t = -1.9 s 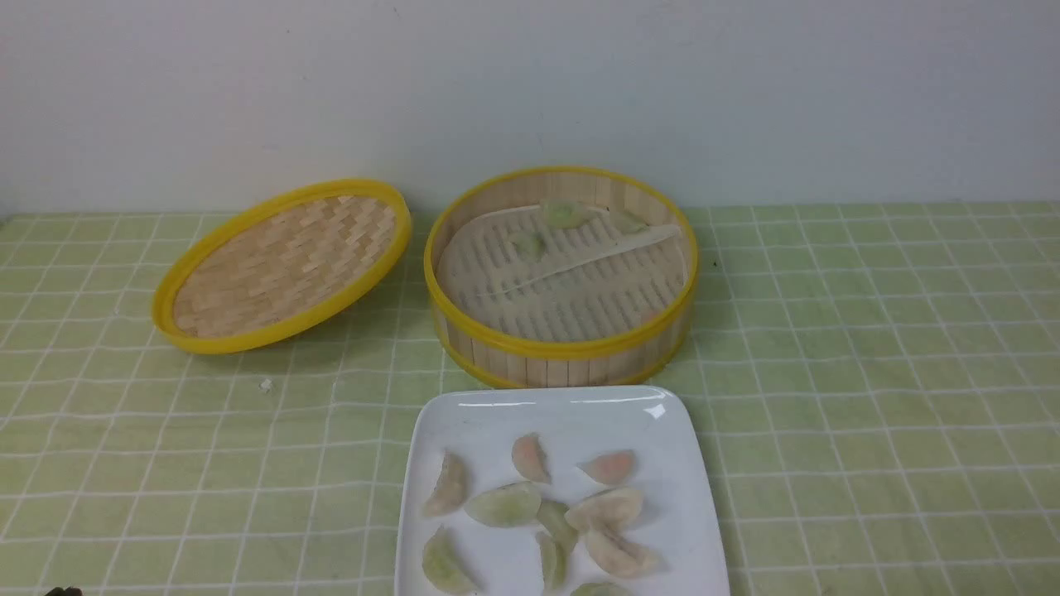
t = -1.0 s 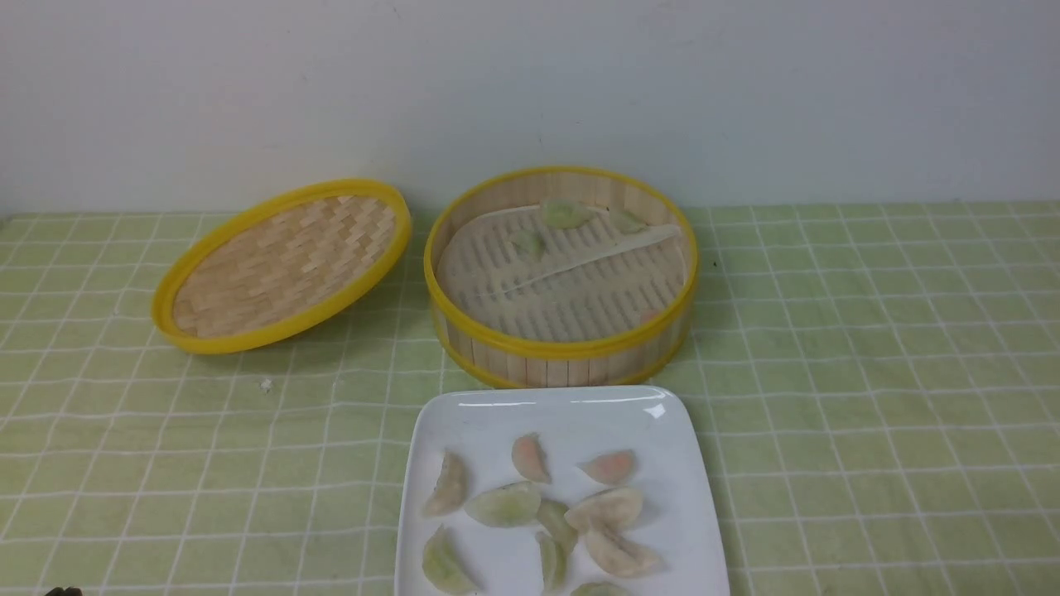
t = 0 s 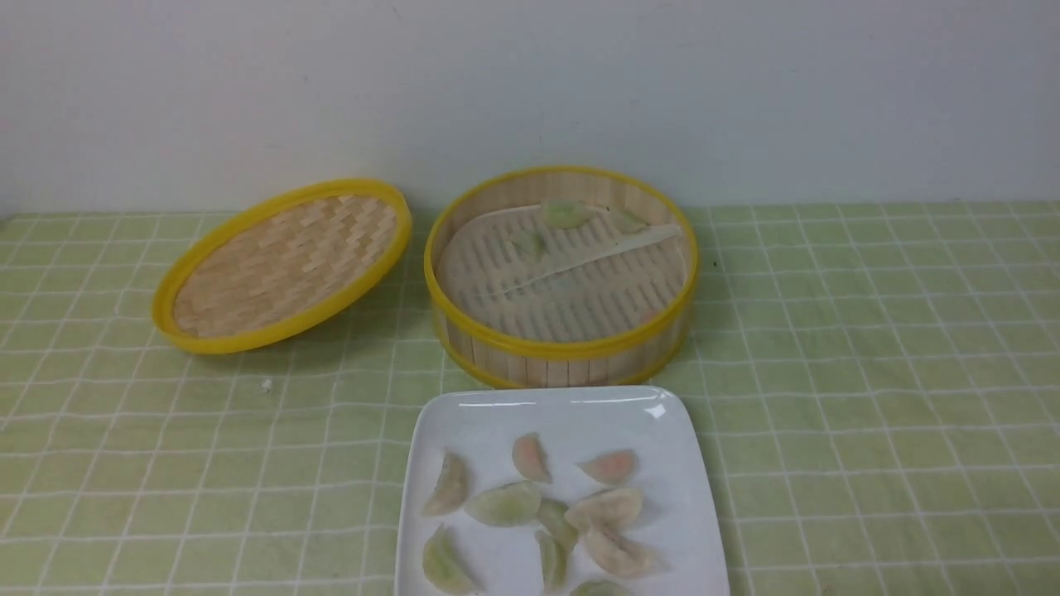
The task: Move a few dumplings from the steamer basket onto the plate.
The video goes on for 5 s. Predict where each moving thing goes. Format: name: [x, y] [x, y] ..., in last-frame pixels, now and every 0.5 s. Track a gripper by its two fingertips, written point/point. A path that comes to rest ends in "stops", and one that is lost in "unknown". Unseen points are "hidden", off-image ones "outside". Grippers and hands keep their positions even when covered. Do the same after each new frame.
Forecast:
small green dumpling: [528, 243] [528, 243] hidden hidden hidden hidden [513, 56] hidden hidden hidden hidden
robot's left gripper: outside [324, 233]/[324, 233] [504, 158]/[504, 158] [528, 214]/[551, 230] [517, 230]/[557, 258] [501, 228]/[527, 244] [486, 11]/[525, 27] [478, 481]/[517, 510] [496, 594]/outside [458, 516]/[481, 534] [186, 363]/[186, 363]
robot's right gripper: outside outside outside outside outside outside outside outside [872, 179]/[872, 179] [675, 129]/[676, 129] [616, 204]/[639, 190]

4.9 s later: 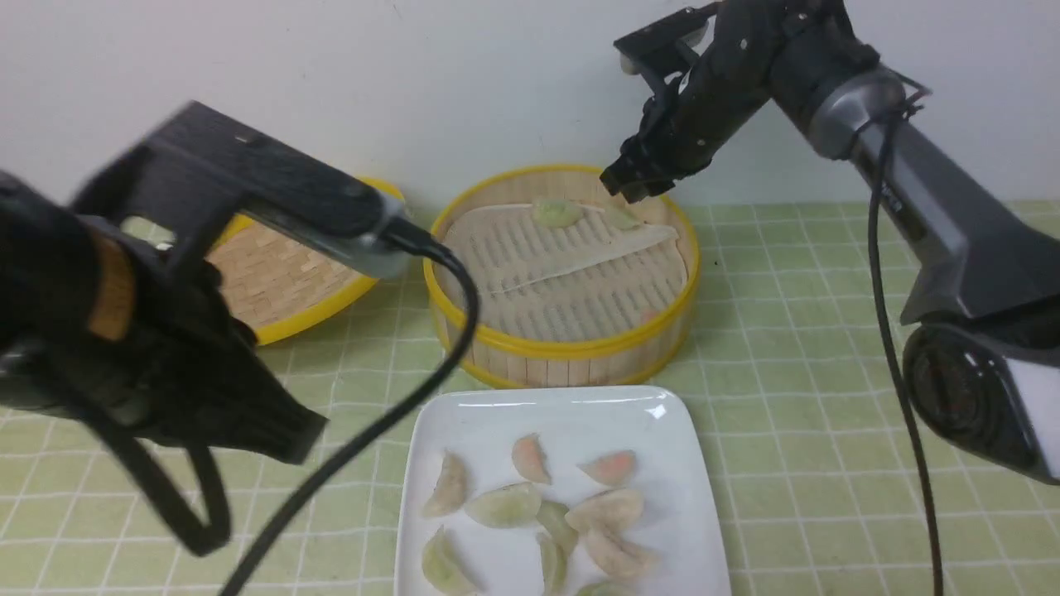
pale green dumpling: [621, 217] hidden hidden [608, 131] hidden [623, 507] [615, 519] stops
plump green dumpling: [558, 214] [558, 214] [558, 214] [558, 214] [558, 214] [558, 214] [558, 214] [558, 214] [557, 209] [556, 203] [556, 185]
robot's left gripper: [242, 390]/[242, 390] [32, 307]/[32, 307] [14, 306]/[14, 306] [14, 308]/[14, 308] [16, 310]/[16, 310] [18, 312]/[18, 312] [37, 329]/[37, 329] [63, 353]/[63, 353] stops
robot's right gripper: [627, 194]/[643, 184] [606, 231]/[636, 210] [600, 230]/[628, 212] [625, 198]/[637, 192] [573, 217]/[588, 211] [592, 489]/[616, 473] [599, 272]/[646, 242] [572, 222]/[600, 194] [565, 228]/[587, 196] [559, 232]/[580, 201] [570, 192]/[571, 190]

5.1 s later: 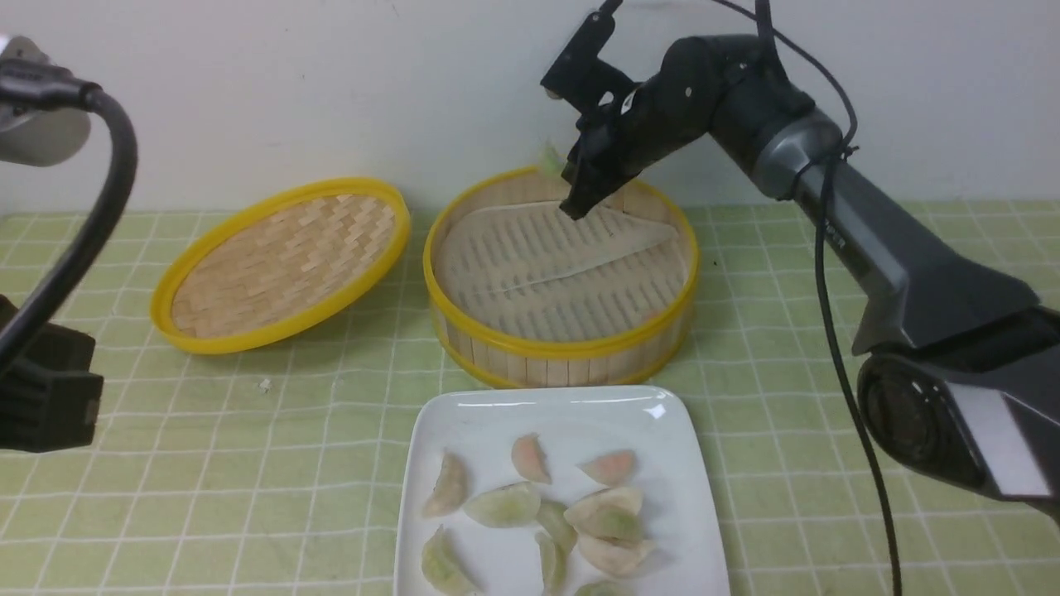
plump green dumpling: [558, 164] [600, 262] [641, 361] hidden hidden hidden hidden hidden hidden hidden hidden
robot's left gripper: [68, 358]/[68, 358] [59, 350]/[59, 350] [46, 352]/[46, 352] [50, 356]/[50, 356] [59, 364]/[59, 364] [117, 274]/[117, 274] [101, 185]/[101, 185] outside outside [48, 492]/[48, 492] outside
robot's right gripper: [573, 179]/[574, 177] [597, 140]/[598, 139] [675, 273]/[677, 272] outside/[683, 589] [756, 486]/[781, 465] outside outside outside stops

